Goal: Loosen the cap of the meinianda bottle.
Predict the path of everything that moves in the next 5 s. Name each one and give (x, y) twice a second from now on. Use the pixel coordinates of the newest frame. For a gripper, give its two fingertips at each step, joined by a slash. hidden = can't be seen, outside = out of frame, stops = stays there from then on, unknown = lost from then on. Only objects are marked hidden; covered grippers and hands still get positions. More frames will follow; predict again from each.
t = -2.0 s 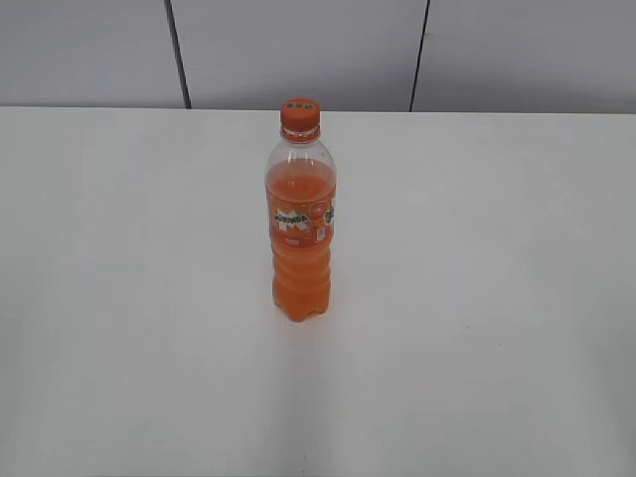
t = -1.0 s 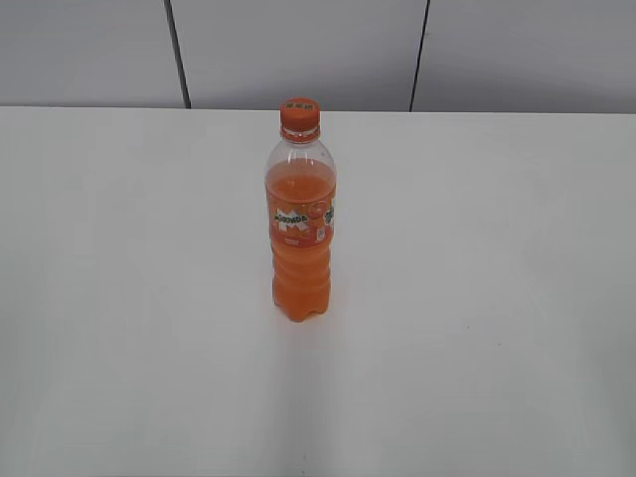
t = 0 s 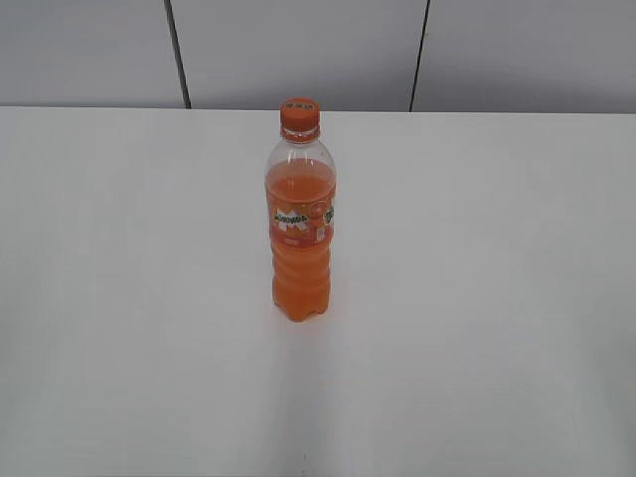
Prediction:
robot's left gripper: outside outside outside outside outside outside (34, 92)/(66, 105) (149, 166)/(167, 185) (169, 198)/(180, 225) (177, 208)/(193, 244) (228, 229)/(239, 275)

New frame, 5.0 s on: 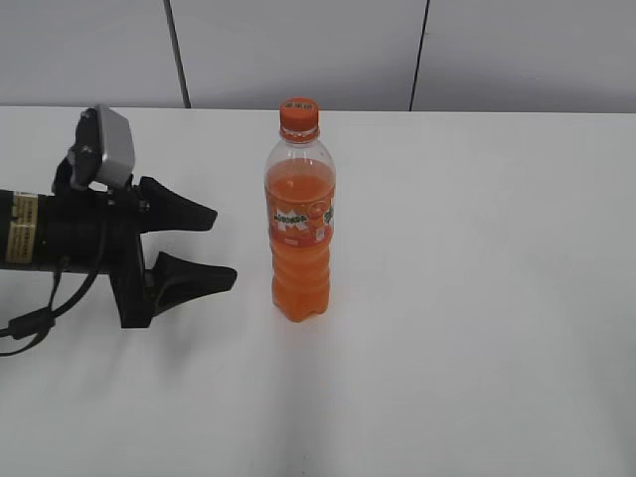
robot's left gripper: (223, 228)/(234, 272) (268, 220)/(279, 267) (309, 219)/(322, 264) (320, 220)/(330, 259) stops

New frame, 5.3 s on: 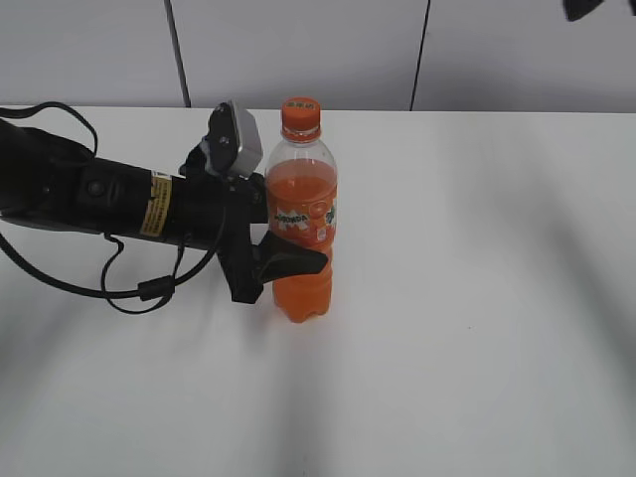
robot's right gripper: (564, 16)/(615, 14) (360, 47)/(408, 40) (278, 90)/(325, 79) (271, 118)/(317, 106) (275, 122)/(319, 108) (280, 127)/(311, 118) (284, 132)/(302, 114) (297, 138)/(290, 111) (292, 142)/(276, 115) (294, 139)/(276, 112) (296, 134)/(278, 106)

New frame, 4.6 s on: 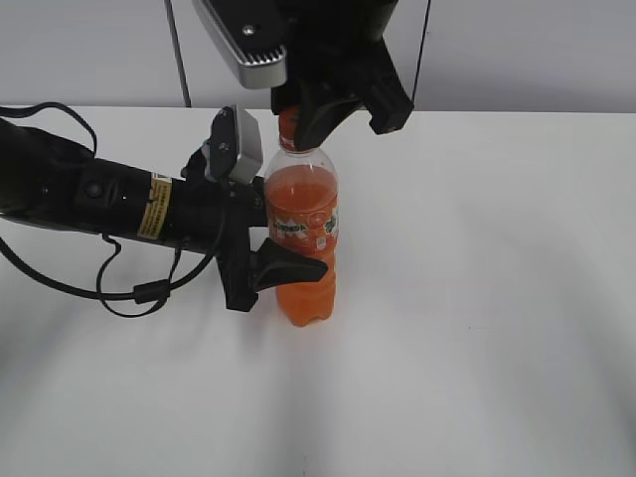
orange bottle cap: (298, 120) (300, 115) (301, 114) (300, 119) (300, 122) (301, 121) (300, 119) (302, 115) (303, 111) (318, 86) hidden
robot's right gripper: (294, 139)/(277, 112) (297, 131)/(279, 103) (298, 130)/(280, 102) (291, 132)/(267, 106) (307, 134)/(277, 114) (306, 134)/(274, 116) (305, 129)/(271, 116) (309, 122)/(276, 114) (311, 115)/(278, 111) (319, 94)/(287, 92) (392, 18)/outside

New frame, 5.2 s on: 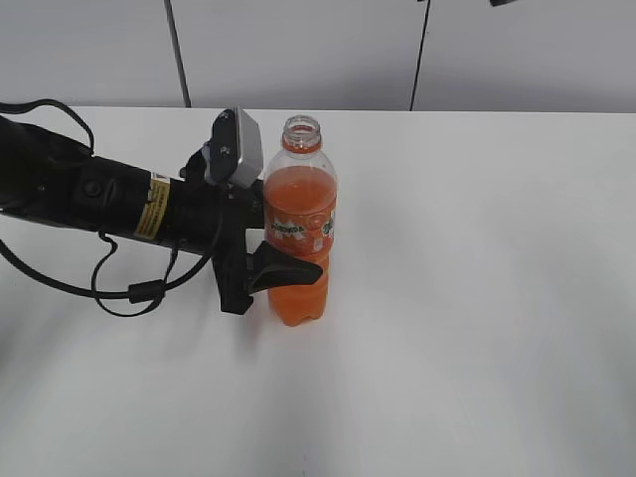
orange bottle cap: hidden hidden (465, 0) hidden hidden (614, 226) (602, 238) (585, 256) (573, 260) (564, 260) (564, 260)
robot's right gripper: outside outside outside outside outside (612, 178)/outside (583, 240)/(606, 240) (568, 259)/(590, 259) (561, 263)/(593, 263) (549, 262)/(599, 264) (560, 253)/(613, 256)

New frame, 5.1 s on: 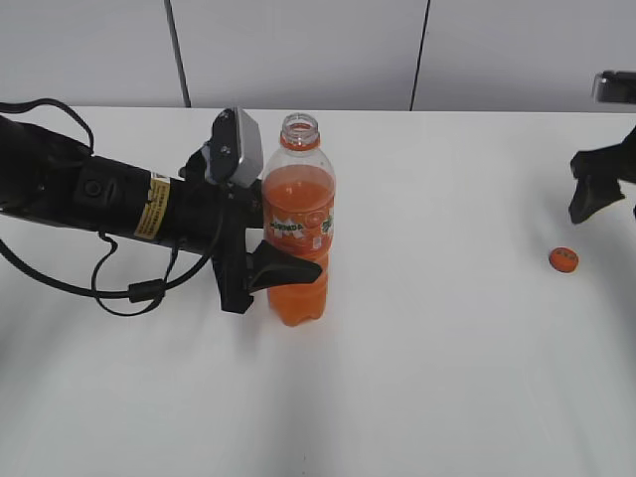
robot's left gripper: (319, 236)/(324, 271) (319, 236)/(324, 271) (319, 235)/(324, 271) (319, 235)/(324, 271) (321, 237)/(325, 273) (322, 237)/(325, 293) (225, 177)/(233, 223) outside/(51, 24) outside outside outside
robot's right gripper: (572, 228)/(625, 231) outside outside outside stops

